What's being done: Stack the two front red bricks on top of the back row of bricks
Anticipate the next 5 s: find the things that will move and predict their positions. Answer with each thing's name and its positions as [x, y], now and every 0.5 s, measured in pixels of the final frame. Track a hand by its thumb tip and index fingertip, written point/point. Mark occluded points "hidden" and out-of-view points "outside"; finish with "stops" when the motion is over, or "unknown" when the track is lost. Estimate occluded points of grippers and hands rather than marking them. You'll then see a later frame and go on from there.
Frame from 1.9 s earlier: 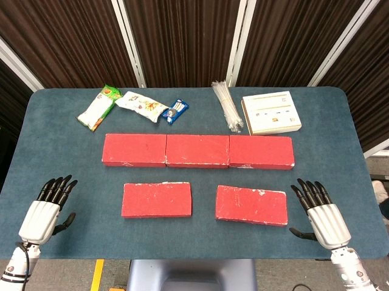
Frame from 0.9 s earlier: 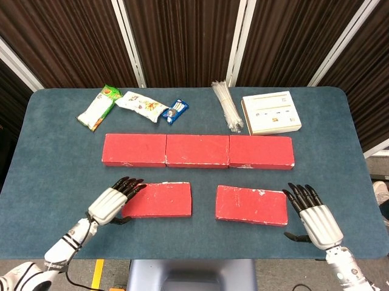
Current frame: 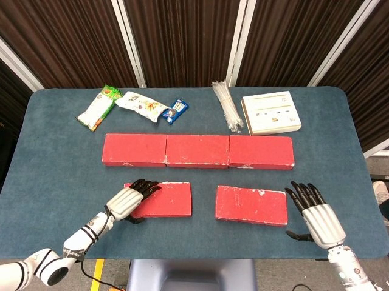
red brick: [157, 200] [157, 200] [156, 198] [154, 179] [160, 147] [167, 139] [170, 147] stops
left robot hand: [145, 219]/[161, 187] [147, 218]/[162, 186] [147, 216]/[162, 183] [144, 199]/[158, 164] [152, 166]/[166, 130] [159, 156]/[172, 122] [161, 163]/[176, 131] [159, 161]/[173, 130] [159, 164]/[174, 132] [159, 162]/[174, 133] [158, 164]/[175, 135]
right robot hand: [286, 232]/[285, 188] [287, 231]/[286, 188] [287, 231]/[286, 188] [288, 230]/[288, 186] [291, 223]/[294, 180] [294, 218]/[298, 176] stops

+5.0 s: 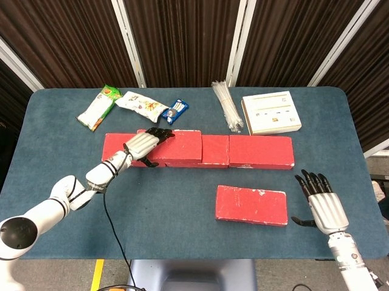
red brick: [251, 206] [251, 206] [251, 206] [251, 206] [247, 183] [246, 157] [245, 143] [240, 146] [239, 147] stops
left robot hand: [158, 164]/[175, 135] [138, 182]/[155, 151] [96, 215]/[105, 181] [91, 213]/[97, 178] [90, 212]/[95, 177] [89, 208]/[93, 174] [87, 206]/[90, 172] stops
right robot hand: [292, 217]/[295, 176] [270, 223]/[270, 182] [242, 228]/[238, 188] [237, 225]/[233, 186] [234, 202]/[228, 163] [234, 174]/[227, 138] [232, 158]/[225, 124] [229, 161]/[221, 128] [227, 161]/[220, 129] [226, 162]/[218, 127] [225, 162]/[217, 127]

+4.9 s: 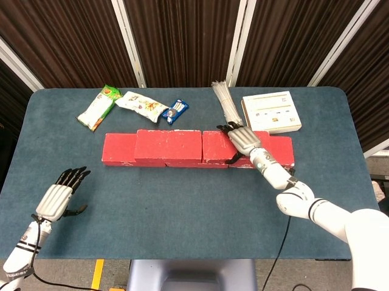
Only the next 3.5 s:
left robot hand: [86, 206]/[90, 172] [86, 205]/[89, 172] [86, 205]/[89, 172] [87, 206]/[91, 173] [87, 207]/[92, 173] [87, 207]/[91, 173] [87, 207]/[90, 172] [81, 203]/[82, 169]
right robot hand: [225, 162]/[217, 127] [226, 162]/[217, 127] [227, 164]/[219, 129] [259, 160]/[255, 129] [282, 159]/[282, 132] [272, 167]/[273, 144] [267, 169]/[268, 143] [276, 173]/[277, 139]

